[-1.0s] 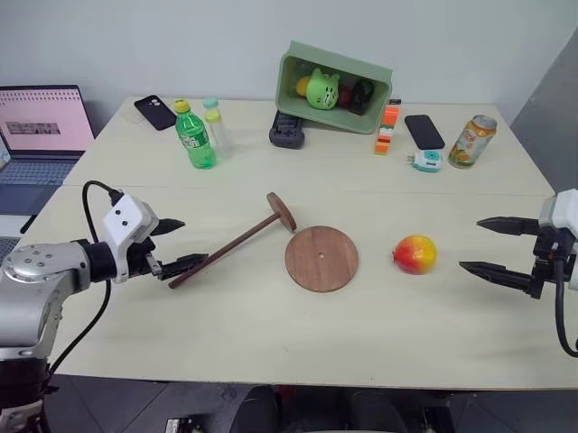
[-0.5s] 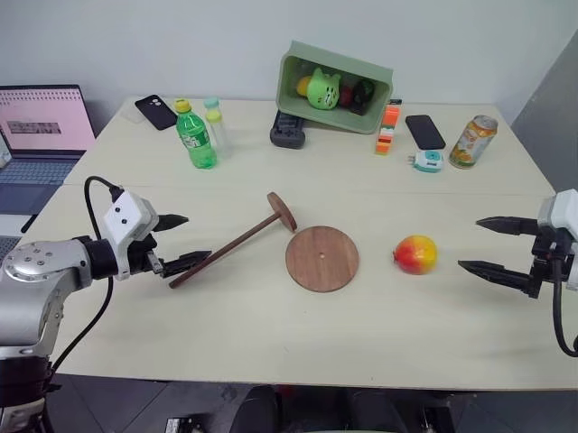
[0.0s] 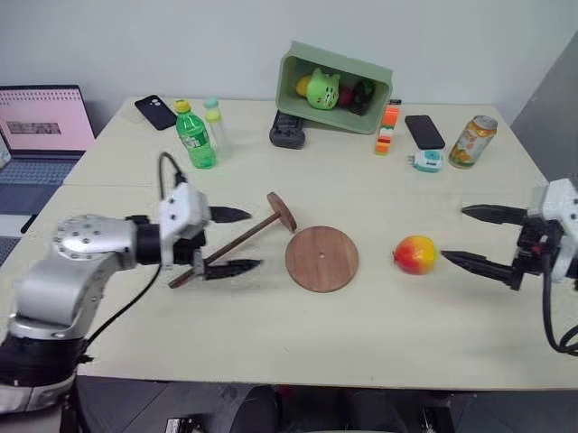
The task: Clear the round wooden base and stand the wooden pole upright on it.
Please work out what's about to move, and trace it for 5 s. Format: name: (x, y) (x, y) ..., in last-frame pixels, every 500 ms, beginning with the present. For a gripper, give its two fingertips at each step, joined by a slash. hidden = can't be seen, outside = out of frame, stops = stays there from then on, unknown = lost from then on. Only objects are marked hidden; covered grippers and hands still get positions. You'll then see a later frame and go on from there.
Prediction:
red and yellow pomegranate: (415, 254) (415, 254) (415, 254) (415, 254) (511, 247) (517, 249) hidden (519, 253) stops
left gripper: (252, 216)/(263, 262) (294, 228)/(299, 276) (302, 233)/(305, 281) (306, 235)/(309, 283) (342, 227)/(345, 277) (339, 228)/(343, 277) (271, 209)/(281, 249) (241, 208)/(255, 239) (247, 217)/(257, 244) (251, 226)/(257, 247) (245, 232)/(250, 244)
right gripper: (461, 210)/(440, 252) (415, 227)/(395, 261) (416, 238)/(399, 267) (414, 237)/(398, 262) (502, 235)/(487, 246) (511, 230)/(497, 229) (455, 215)/(437, 244) (398, 229)/(383, 276) (378, 248)/(364, 298) (365, 263)/(350, 314) (363, 264)/(349, 315)

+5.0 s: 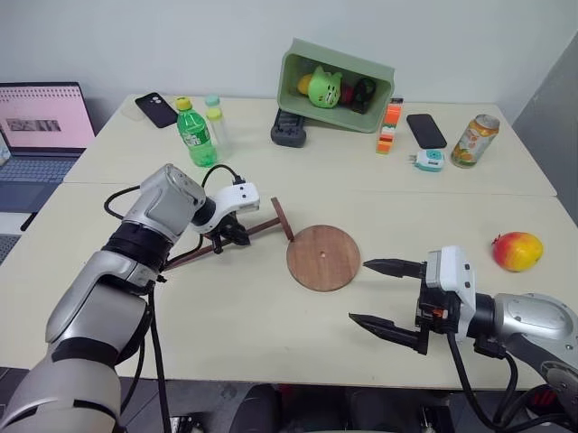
wooden pole with round top: (242, 235) (302, 118) (328, 131) (340, 161) (342, 161) (342, 164) (342, 166) (340, 170) (334, 177) stops
left gripper: (245, 232)/(250, 244) (307, 144)/(311, 150) (335, 152)/(341, 158) (349, 178)/(354, 183) (350, 179)/(356, 184) (349, 180)/(355, 186) (349, 182)/(354, 188) (346, 185)/(352, 191) (342, 191)/(348, 196) (341, 193)/(348, 200) (331, 216)/(347, 233)
right gripper: (363, 264)/(349, 315) (388, 261)/(372, 309) (391, 255)/(367, 296) (395, 253)/(369, 291) (394, 256)/(368, 295) (393, 258)/(368, 297) (393, 260)/(368, 299) (393, 257)/(368, 295) stops

